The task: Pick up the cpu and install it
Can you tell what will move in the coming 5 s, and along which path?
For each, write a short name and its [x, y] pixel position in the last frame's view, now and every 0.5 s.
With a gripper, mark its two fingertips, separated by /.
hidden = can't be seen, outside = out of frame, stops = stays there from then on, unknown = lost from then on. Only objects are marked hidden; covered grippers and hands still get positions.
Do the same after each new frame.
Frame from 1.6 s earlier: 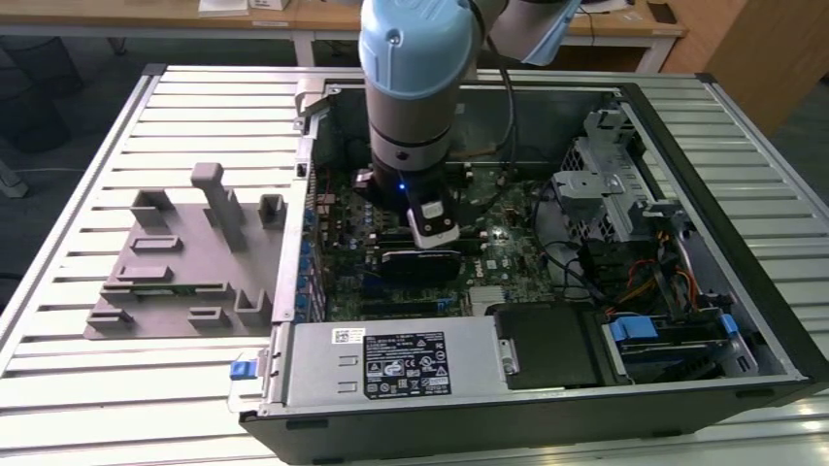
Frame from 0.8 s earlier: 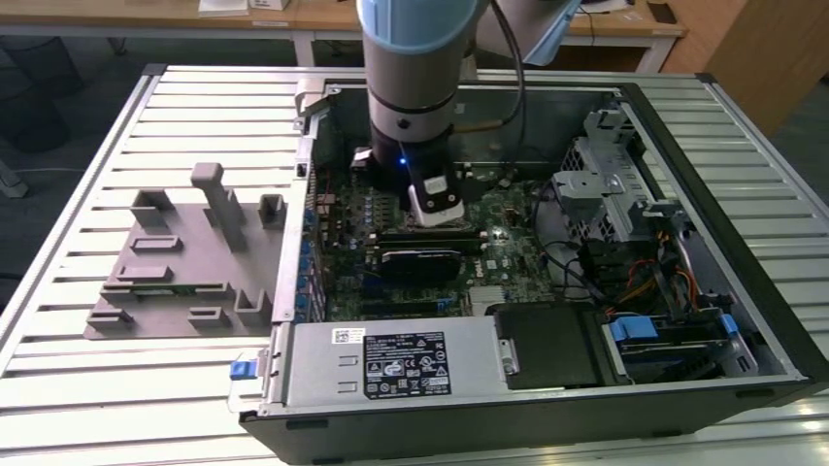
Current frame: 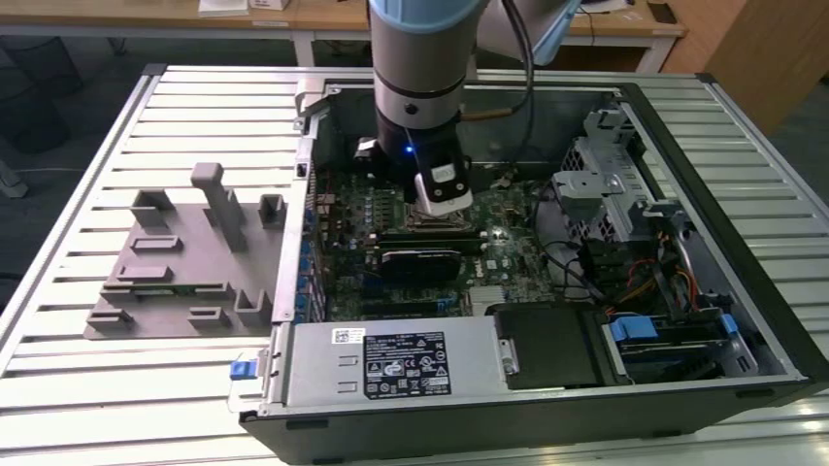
gripper: [412, 203]/[411, 203] [421, 204]/[421, 204] [425, 208]/[424, 208] [426, 215]/[426, 215] [426, 219]/[425, 219] [418, 223]/[417, 223] [411, 228]/[410, 228] stops

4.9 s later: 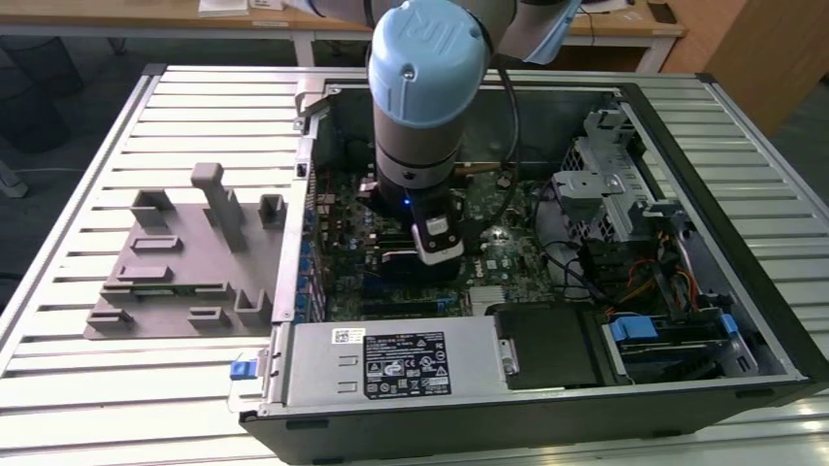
gripper: [408, 232]/[407, 232] [407, 229]/[406, 229] [406, 230]/[405, 230] [406, 228]/[405, 228] [406, 219]/[406, 219] [407, 212]/[407, 212] [411, 219]/[410, 219] [418, 218]/[417, 218] [422, 215]/[422, 214] [426, 214]/[426, 214] [430, 211]/[429, 211]

